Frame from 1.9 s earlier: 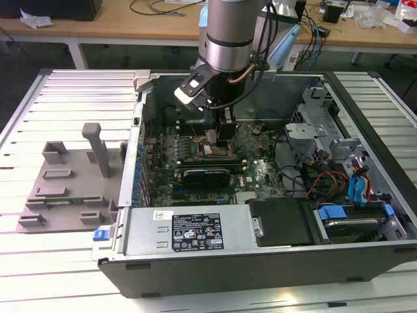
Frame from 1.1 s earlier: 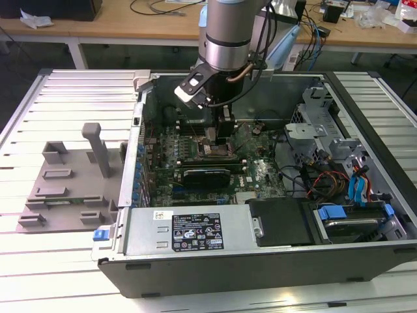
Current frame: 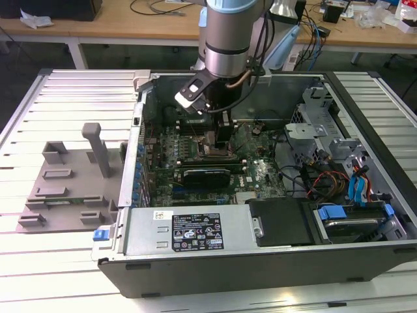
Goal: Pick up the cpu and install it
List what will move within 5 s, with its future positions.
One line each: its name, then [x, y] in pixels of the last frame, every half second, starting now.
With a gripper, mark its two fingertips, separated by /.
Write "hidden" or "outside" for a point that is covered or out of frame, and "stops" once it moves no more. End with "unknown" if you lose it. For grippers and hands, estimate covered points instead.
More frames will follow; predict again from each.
gripper: [219, 147]/[216, 133] [218, 149]/[215, 135] [218, 150]/[215, 137] [218, 152]/[215, 139] stops

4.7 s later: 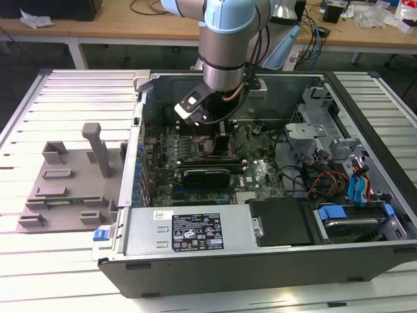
gripper: [217, 155]/[214, 140] [217, 155]/[214, 140] [217, 154]/[214, 139] [217, 155]/[214, 140] [218, 154]/[215, 139] [218, 154]/[215, 138] [218, 153]/[216, 137] [218, 151]/[216, 136] [218, 147]/[217, 142] [217, 145]/[217, 145] [214, 144]/[214, 144]

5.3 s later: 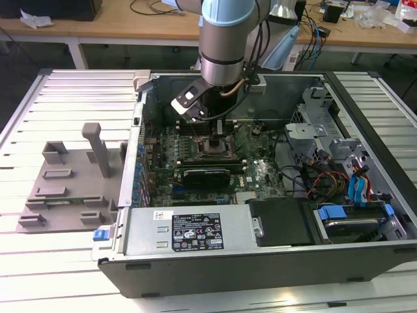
gripper: [213, 144]/[213, 144] [210, 145]/[210, 145] [212, 146]/[212, 145] [219, 146]/[219, 145] [220, 142]/[220, 142] [220, 139]/[220, 139] [221, 135]/[221, 135] [222, 128]/[222, 128] [223, 121]/[223, 121] [224, 114]/[224, 114] [224, 113]/[224, 113]

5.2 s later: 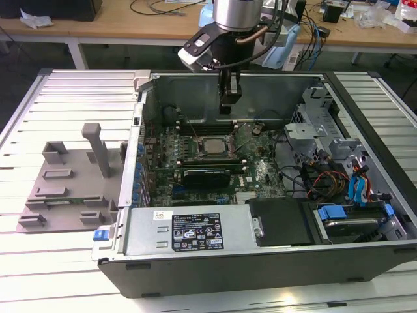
gripper: [224, 113]/[224, 113] [224, 113]/[224, 113] [230, 113]/[230, 113] [240, 113]/[240, 113] [247, 113]/[247, 113] [256, 114]/[256, 114] [259, 118]/[259, 118] [259, 122]/[259, 122] [259, 124]/[259, 124] [258, 127]/[258, 127] [258, 130]/[258, 130]

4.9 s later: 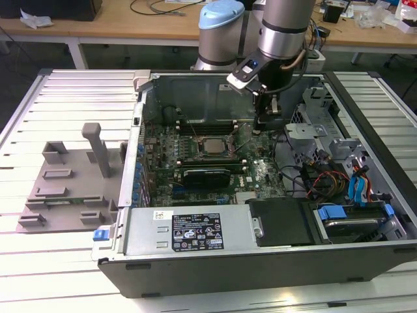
metal CPU socket retention frame: [240, 137] [240, 137] [240, 137] [239, 136] [237, 136] [235, 135] [232, 135] [228, 137] [224, 139] [220, 141] [216, 143]
gripper: [258, 129]/[258, 129] [257, 134]/[257, 134] [256, 135]/[256, 135] [253, 135]/[253, 135] [249, 135]/[249, 135] [244, 135]/[244, 135] [239, 135]/[239, 135] [236, 136]/[236, 135] [232, 136]/[232, 135] [227, 136]/[227, 136] [224, 138]/[224, 138]

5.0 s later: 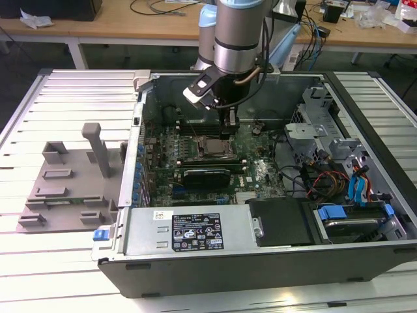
gripper: [224, 138]/[224, 138] [222, 140]/[222, 140] [221, 142]/[221, 142] [218, 144]/[217, 144] [212, 144]/[212, 144] [207, 146]/[207, 145] [210, 146]/[210, 146] [216, 145]/[215, 145] [216, 140]/[216, 140] [217, 136]/[217, 135] [217, 132]/[217, 132]

